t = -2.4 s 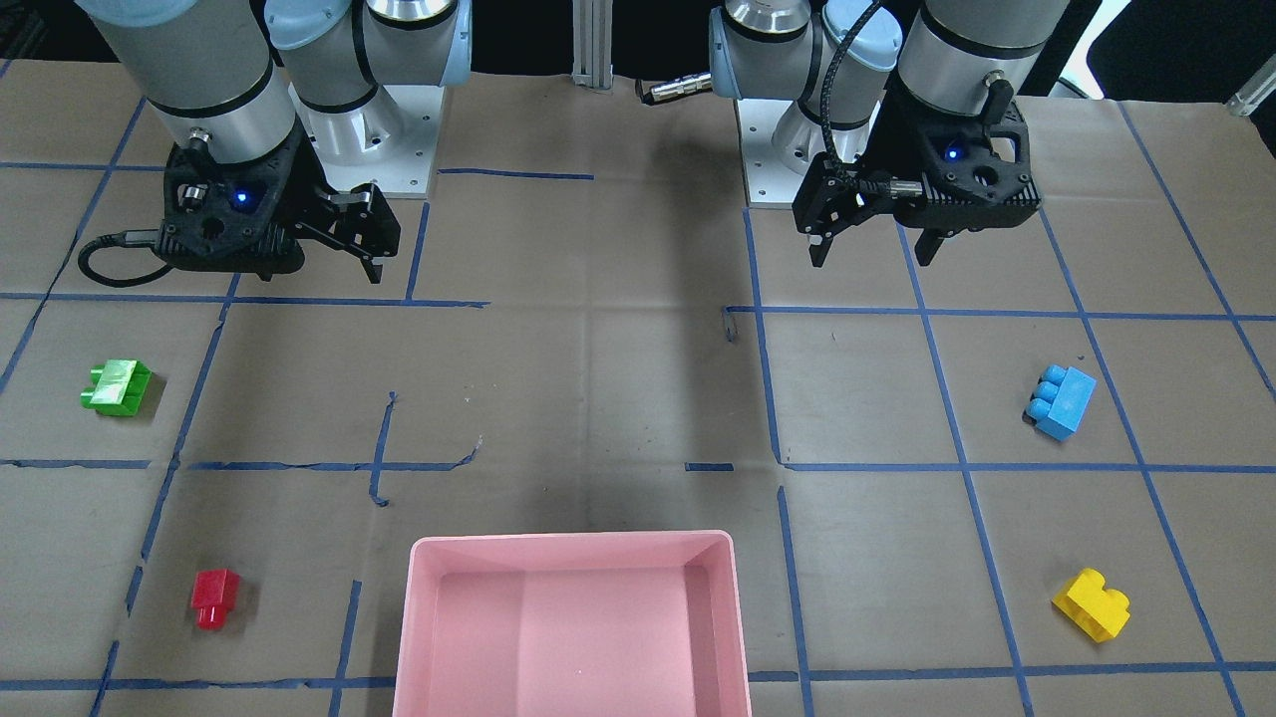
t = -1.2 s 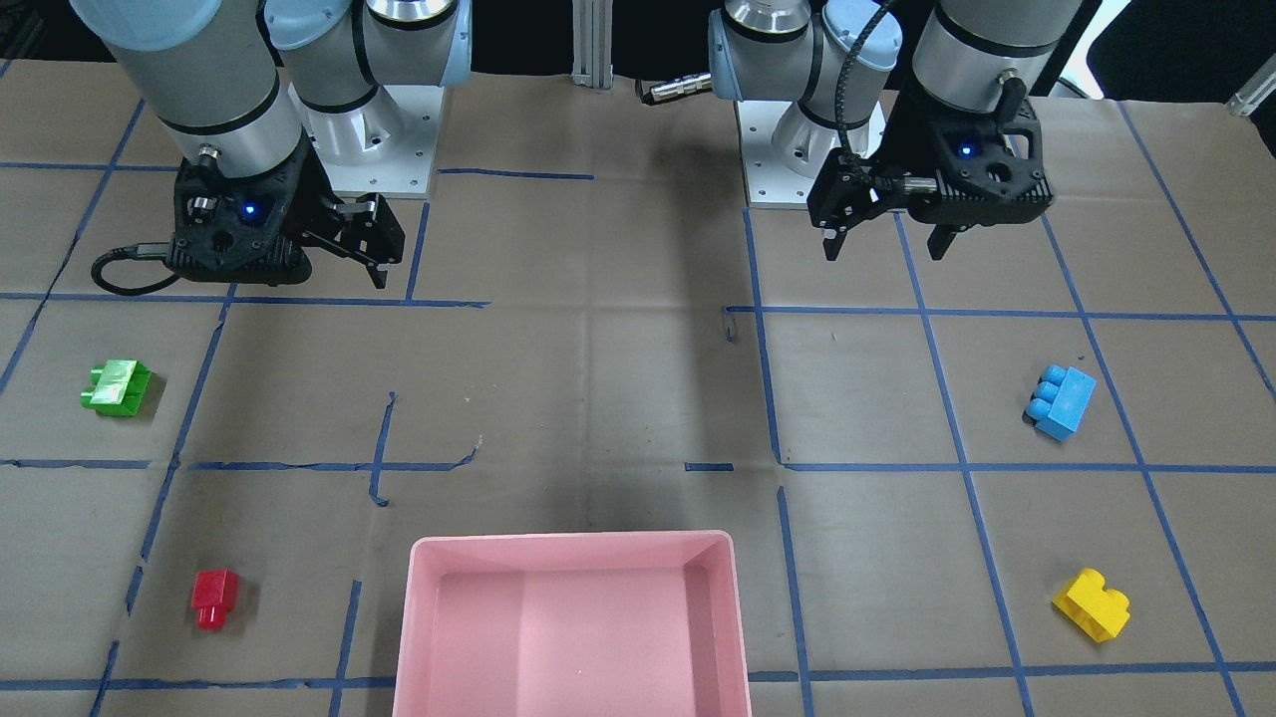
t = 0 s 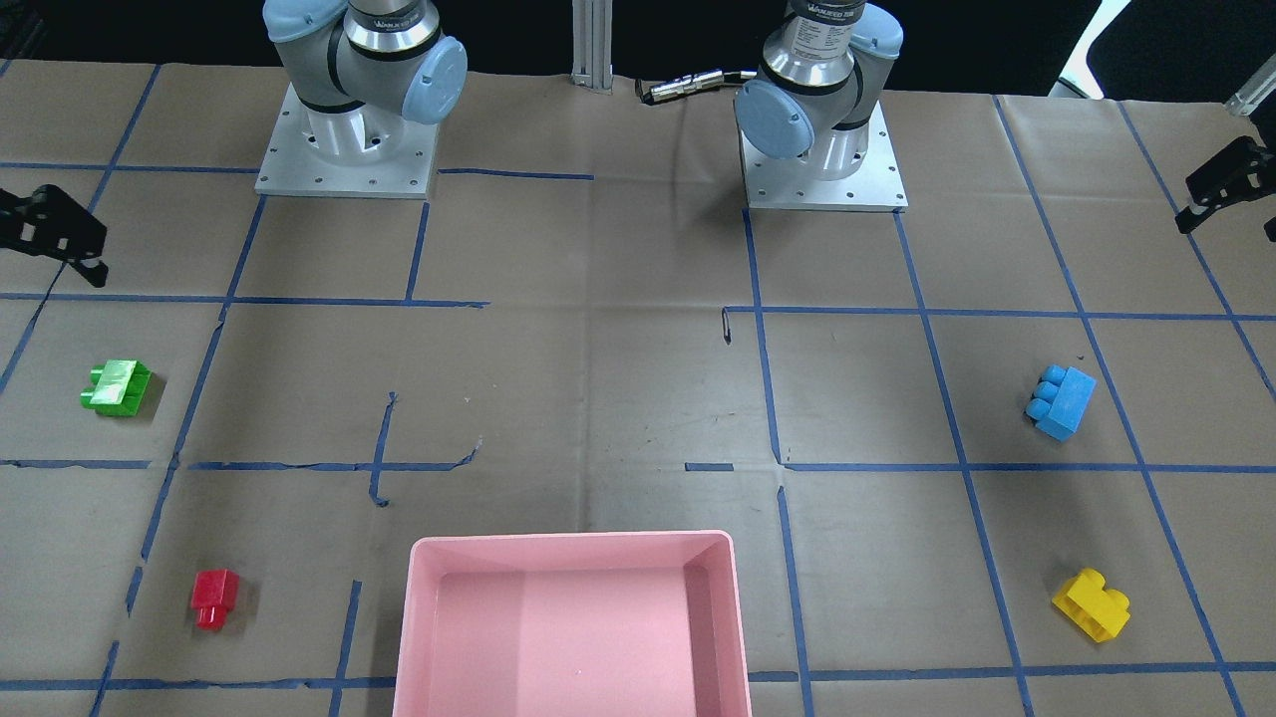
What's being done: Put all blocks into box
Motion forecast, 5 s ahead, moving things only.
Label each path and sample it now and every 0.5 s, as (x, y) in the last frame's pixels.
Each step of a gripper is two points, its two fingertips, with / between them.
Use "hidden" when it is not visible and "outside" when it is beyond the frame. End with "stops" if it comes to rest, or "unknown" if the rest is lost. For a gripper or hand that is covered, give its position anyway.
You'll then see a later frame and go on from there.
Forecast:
green block: (116, 386) (116, 386) (116, 386) (116, 386) (116, 386) (116, 386) (116, 386) (107, 389) (85, 394) (137, 421) (226, 457)
blue block: (1061, 400) (1061, 400) (1061, 400) (1061, 400) (1061, 400) (1061, 400) (1061, 400) (1071, 402) (1098, 405) (1085, 414) (1054, 425)
robot's left gripper: (1262, 239)/(1180, 231) (1250, 263)/(1169, 227) (1185, 319)/(1116, 273) (1130, 369)/(1068, 326) (1110, 402)/(1049, 362) (1095, 427)/(1036, 387) (1083, 429)/(1026, 389) (1073, 424)/(1034, 397) (1096, 425)/(1055, 400) (1154, 400)/(1102, 377) (1162, 375)/(1100, 361)
robot's right gripper: (105, 283)/(1, 291) (58, 322)/outside (97, 354)/(13, 347) (100, 373)/(23, 365) (112, 390)/(37, 381) (136, 392)/(64, 385) (155, 388)/(87, 382) (148, 388)/(94, 386) (128, 391)/(79, 390) (88, 408)/(32, 409) (158, 450)/(96, 451)

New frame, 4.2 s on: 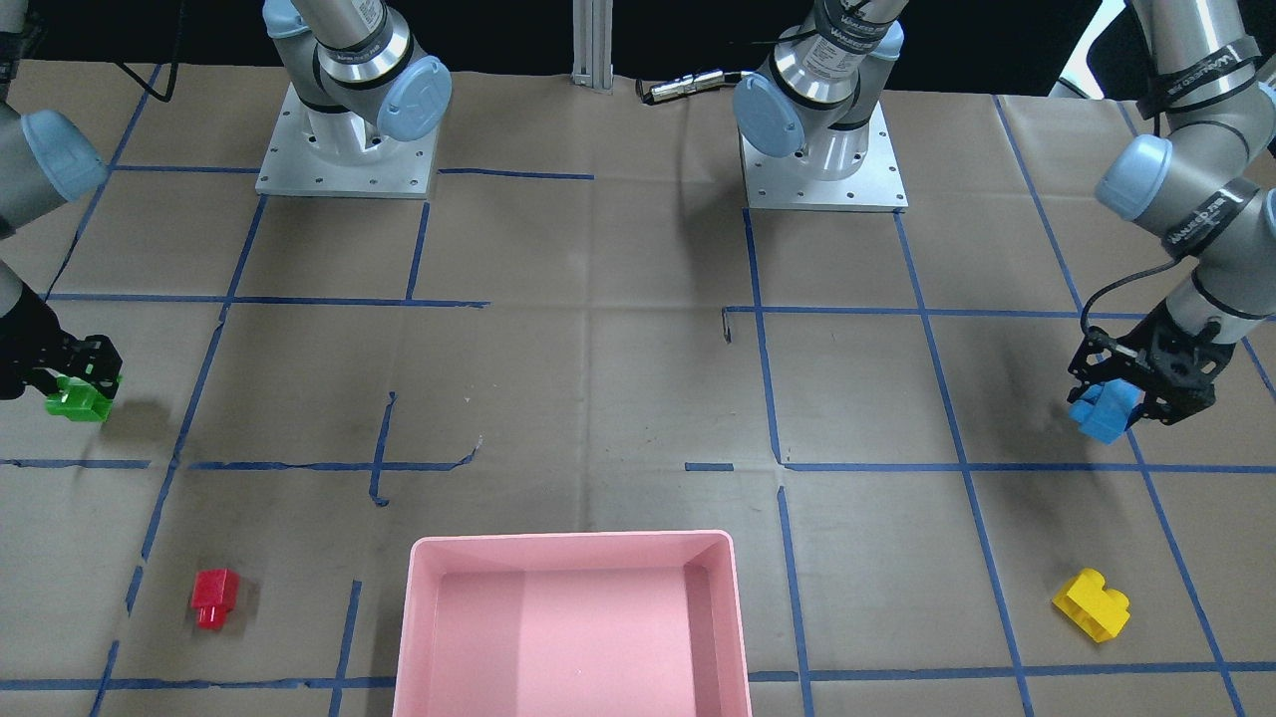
green block: (78, 396) (167, 433) (256, 470) (354, 515) (481, 589) (516, 629) (482, 631) stops
blue block: (1107, 406) (1075, 418) (1043, 429) (998, 455) (904, 532) (807, 575) (713, 584) (633, 595) (656, 626) (679, 657) (680, 657)
robot's left gripper: (1115, 423)/(1071, 398) (1168, 385)/(1113, 365) (1133, 389)/(1069, 378) (1022, 480)/(955, 477) (936, 568)/(870, 570) (836, 598)/(771, 605) (733, 596)/(670, 608) (665, 603)/(604, 616) (668, 624)/(608, 637) (709, 636)/(612, 656) (886, 621)/(783, 639)
robot's right gripper: (112, 393)/(61, 393) (96, 422)/(37, 424) (209, 462)/(146, 462) (409, 506)/(349, 505) (564, 598)/(507, 599) (592, 614)/(506, 619) (512, 632)/(419, 646) (315, 653)/(213, 665) (253, 614)/(155, 620) (243, 614)/(152, 617) (258, 599)/(173, 601)

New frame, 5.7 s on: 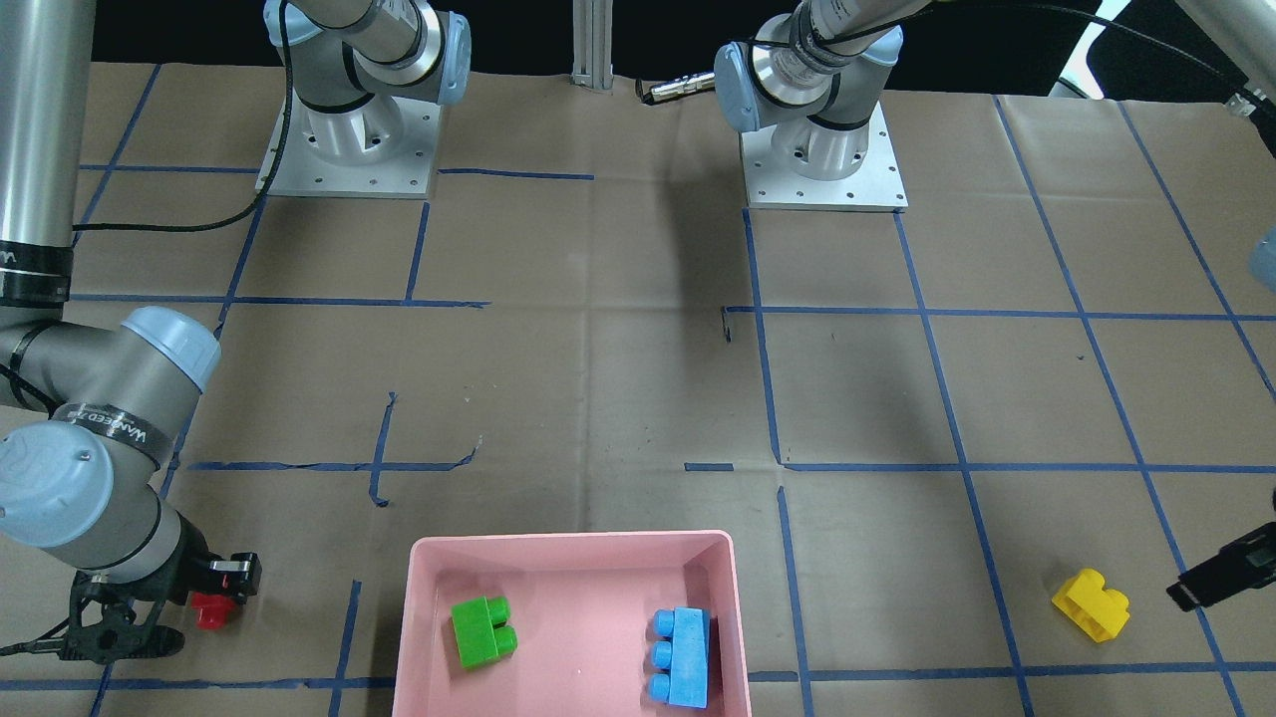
yellow block: (1091, 603) (1091, 603) (1091, 603) (1091, 603) (1091, 603) (1102, 605) (1116, 606) (1105, 611) (1059, 620) (956, 638) (765, 674)
robot's left gripper: (1240, 567)/(1167, 602) (1273, 527)/(1236, 582) (1205, 523)/(1182, 585) (1150, 568)/(1125, 629) (1120, 579)/(1093, 637) (1099, 571)/(1073, 622) (1098, 578)/(1079, 615) (1163, 582)/(1139, 618) (1166, 589)/(1118, 612) (981, 617)/(917, 624) (783, 656)/(718, 660)
robot's right gripper: (247, 593)/(183, 594) (224, 595)/(191, 596) (235, 601)/(198, 603) (448, 664)/(410, 670) outside (647, 714)/outside (610, 646)/(521, 665) (428, 576)/(328, 592) (363, 420)/(256, 435) (388, 295)/(292, 307) (391, 258)/(298, 267)

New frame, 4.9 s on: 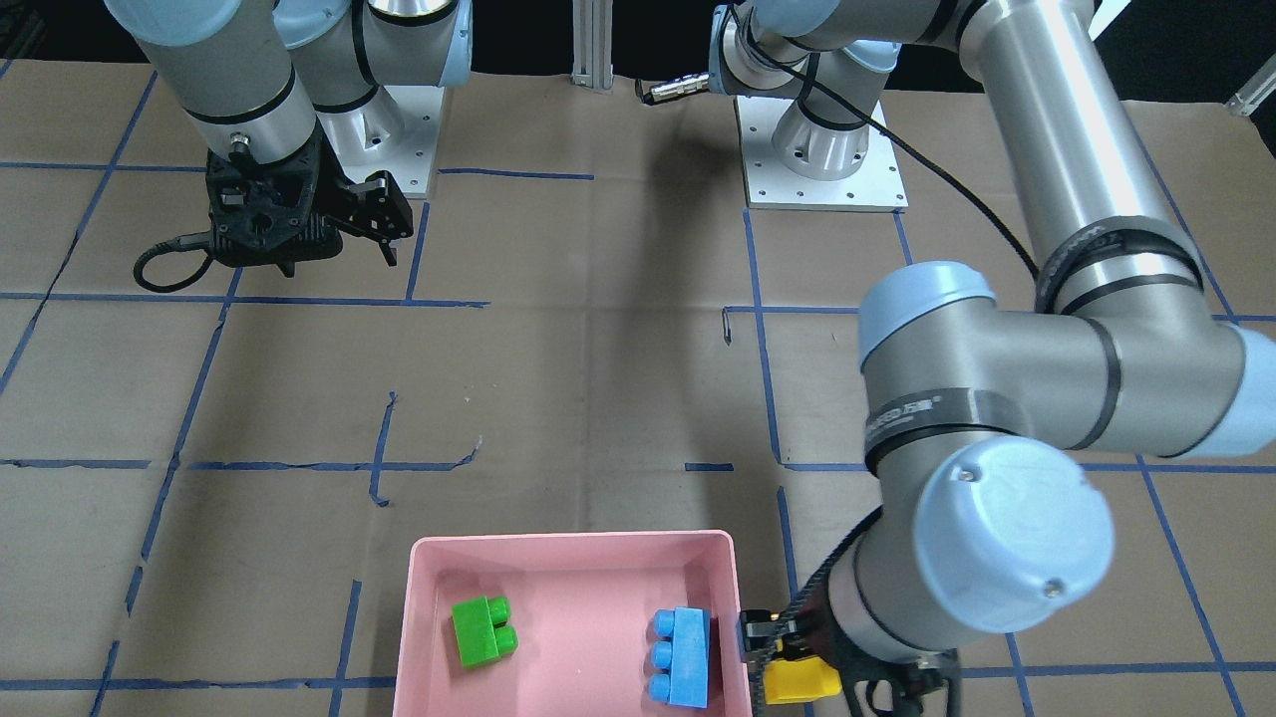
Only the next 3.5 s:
yellow block: (797, 665) (681, 696) (662, 703) (647, 708) (632, 714) stops
robot's left gripper: (831, 646)/(765, 651) (711, 674)/(649, 677) (715, 696)/(624, 699) (848, 626)/(738, 635) (942, 398)/(839, 410) (892, 292)/(799, 295) (881, 276)/(788, 273) (910, 271)/(814, 272)
robot's right gripper: (391, 263)/(299, 272) (386, 252)/(292, 259) (374, 214)/(272, 222) (376, 203)/(275, 211) (383, 194)/(286, 202) stops

